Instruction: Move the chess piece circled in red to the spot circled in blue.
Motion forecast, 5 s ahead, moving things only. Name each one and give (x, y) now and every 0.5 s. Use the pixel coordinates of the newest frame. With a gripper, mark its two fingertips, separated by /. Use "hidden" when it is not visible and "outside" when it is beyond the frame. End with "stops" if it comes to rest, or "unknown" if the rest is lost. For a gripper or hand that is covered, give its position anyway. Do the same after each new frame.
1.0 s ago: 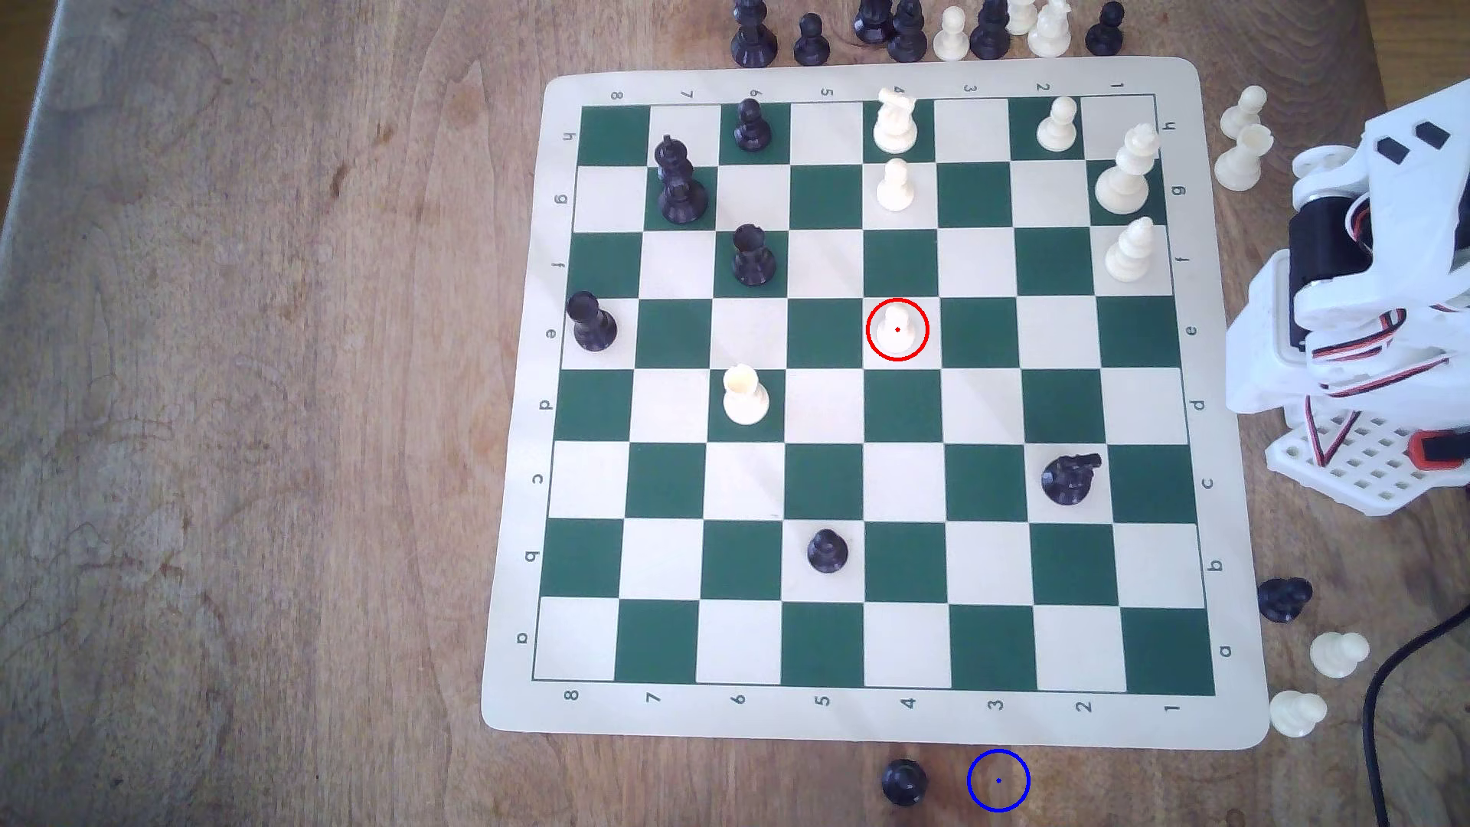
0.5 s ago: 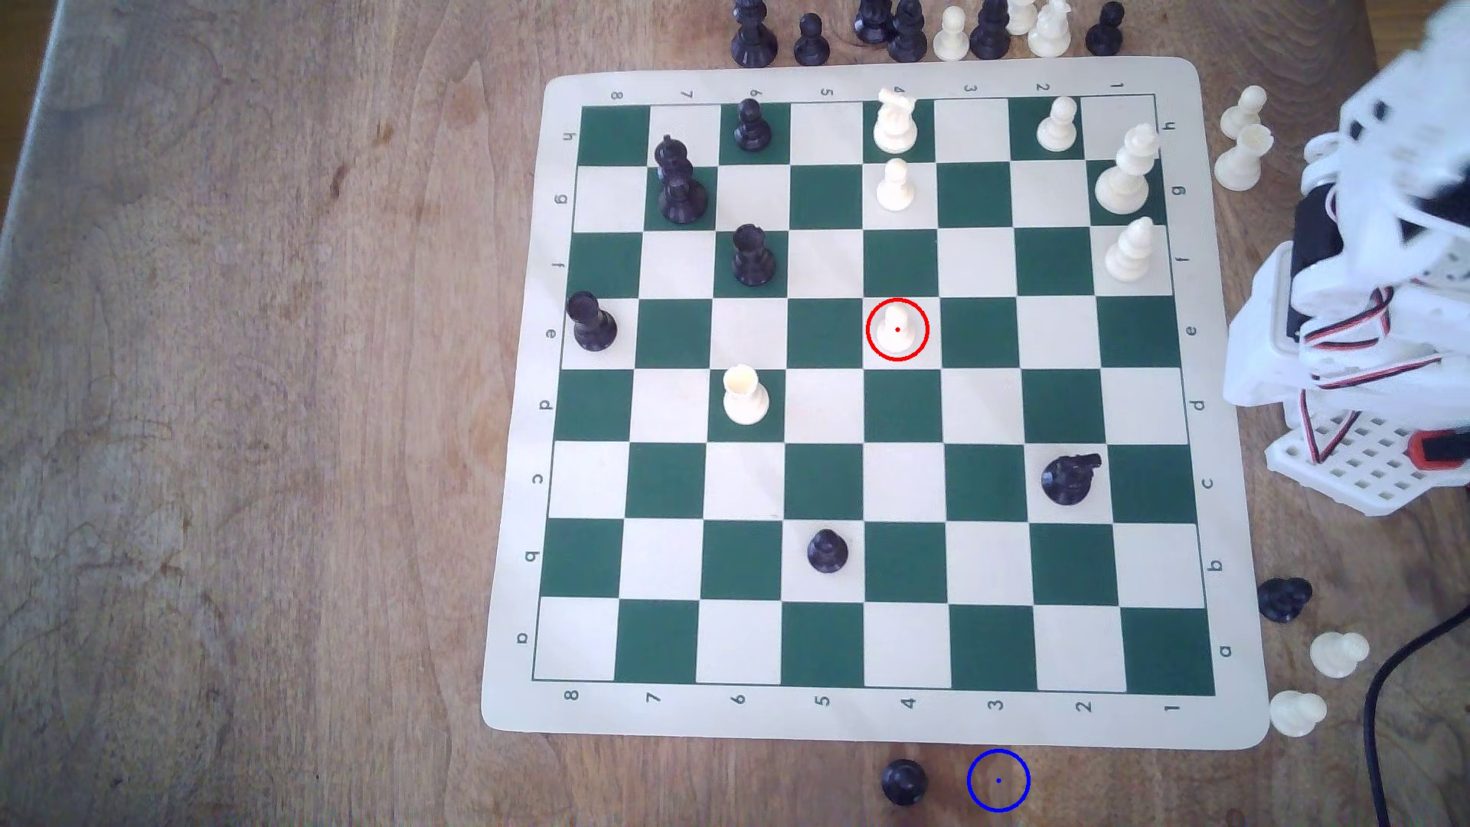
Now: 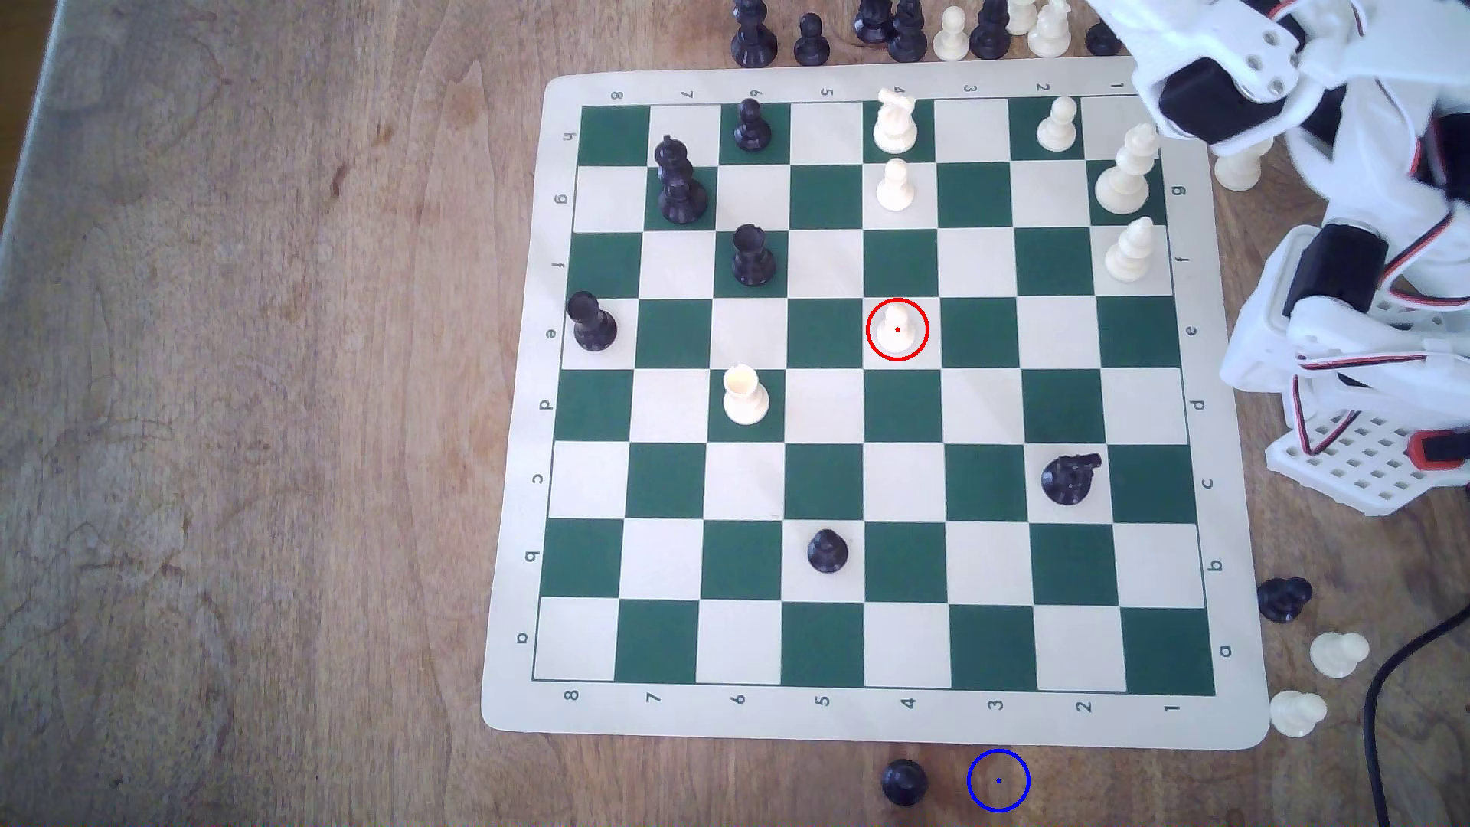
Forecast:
gripper: outside (912, 155)/(912, 155) (887, 250)/(897, 221) (889, 299)/(900, 263) (867, 330)/(875, 299) (876, 341)/(882, 315) (876, 349)/(879, 337) (883, 414)/(883, 399) (1012, 691)/(1001, 677) (1024, 793)/(1012, 780) (1022, 820)/(1010, 807)

